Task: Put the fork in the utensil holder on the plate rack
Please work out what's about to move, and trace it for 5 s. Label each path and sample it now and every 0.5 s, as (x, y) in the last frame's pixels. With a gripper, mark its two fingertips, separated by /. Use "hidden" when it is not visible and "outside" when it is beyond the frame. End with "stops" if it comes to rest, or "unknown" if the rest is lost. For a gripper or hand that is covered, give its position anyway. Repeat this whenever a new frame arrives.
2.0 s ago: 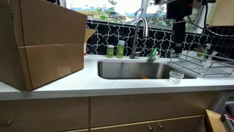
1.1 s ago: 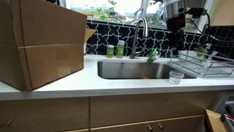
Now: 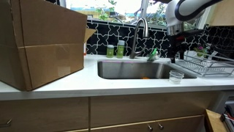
gripper: (182, 59)/(174, 63) (178, 67)/(170, 71) (178, 73)/(171, 77) (181, 78)/(174, 84) (182, 82)/(177, 88) (182, 82)/(177, 88) (181, 85)/(179, 88) (179, 84)/(178, 86) (176, 80)/(175, 81) (175, 71)/(173, 73) (176, 60)/(174, 61)

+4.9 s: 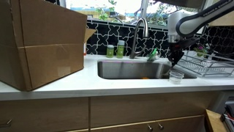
gripper: (175, 64)/(174, 65) (179, 51)/(177, 52) (180, 48)/(178, 49) (181, 58)/(174, 59) (179, 61)/(168, 63) (175, 71)/(162, 71) (166, 84)/(154, 81) (161, 90)/(151, 86) (159, 92)/(150, 88) (156, 93)/(150, 90) (154, 92)/(151, 91)

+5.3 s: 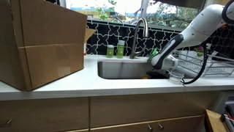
metal fork: hidden hidden hidden hidden hidden (162, 67) (164, 64) (167, 57) (169, 55) (169, 54) (171, 52)
gripper: (153, 92)/(151, 91) (153, 92)/(151, 91) (157, 92)/(154, 91) (159, 90)/(156, 90) (159, 82)/(157, 81) (162, 73)/(159, 72) (167, 65)/(164, 64) (170, 58)/(167, 58) (170, 58)/(167, 58) (170, 58)/(167, 58) (170, 56)/(168, 55)

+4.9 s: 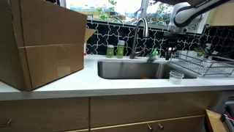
metal fork: (169, 54) (184, 44) (194, 38) (195, 39) (193, 42) (191, 43) (192, 41) (192, 41) (191, 42) (190, 42) (188, 43)
gripper: (170, 57)/(167, 56) (181, 45)/(178, 44) (197, 39)/(195, 39) (197, 40)/(194, 40) (193, 41)/(191, 41) (193, 39)/(191, 39) (192, 39)/(189, 39) (191, 38)/(189, 38) (190, 40)/(188, 40) stops

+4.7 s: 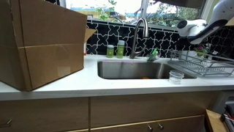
metal fork: (189, 43) (188, 43) (186, 44) (185, 45) (183, 46) (181, 47) (180, 46) (180, 45) stops
gripper: (189, 42)/(187, 42) (189, 42)/(187, 42) (189, 42)/(187, 43) (188, 44)/(186, 44) (187, 46)/(185, 46) (186, 47)/(184, 47) (187, 48)/(181, 48) (190, 47)/(180, 47) (192, 45)/(181, 44) (197, 41)/(186, 41) (200, 40)/(189, 40)

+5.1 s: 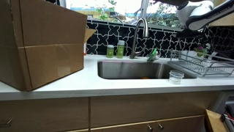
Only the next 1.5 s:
gripper: (201, 40)/(189, 40) (200, 37)/(187, 37) (198, 30)/(184, 31) (193, 26)/(181, 27)

